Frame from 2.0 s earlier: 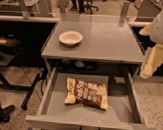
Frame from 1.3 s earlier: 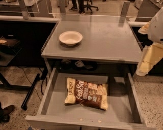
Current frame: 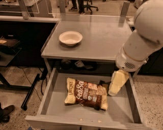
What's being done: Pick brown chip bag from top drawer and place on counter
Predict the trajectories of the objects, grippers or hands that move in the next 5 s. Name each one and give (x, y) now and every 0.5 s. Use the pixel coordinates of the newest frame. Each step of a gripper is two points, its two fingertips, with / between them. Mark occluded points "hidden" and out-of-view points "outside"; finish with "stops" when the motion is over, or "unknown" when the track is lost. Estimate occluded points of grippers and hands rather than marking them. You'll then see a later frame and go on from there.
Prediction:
robot gripper: (112, 94)/(116, 58) (103, 101)/(107, 67) (97, 104)/(102, 74) (97, 104)/(101, 78) (96, 105)/(101, 81) (94, 107)/(99, 84) (92, 109)/(98, 87) (91, 109)/(97, 88) (92, 108)/(96, 91) (92, 106)/(95, 94) (92, 105)/(94, 97)

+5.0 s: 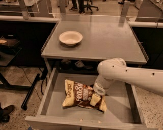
brown chip bag: (85, 96) (88, 93) (95, 87) (105, 82) (112, 73) (113, 60) (103, 44) (100, 39) (104, 35) (109, 36) (114, 37)
robot gripper: (92, 105)/(94, 97) (97, 98)/(99, 92) (104, 92)/(106, 87) (115, 88)/(117, 82) (124, 80)/(125, 75) (124, 68)/(125, 62) (114, 51)/(115, 46) (109, 44)/(111, 40) (112, 39)/(113, 35) (116, 41)/(118, 37) (121, 43)/(123, 38)

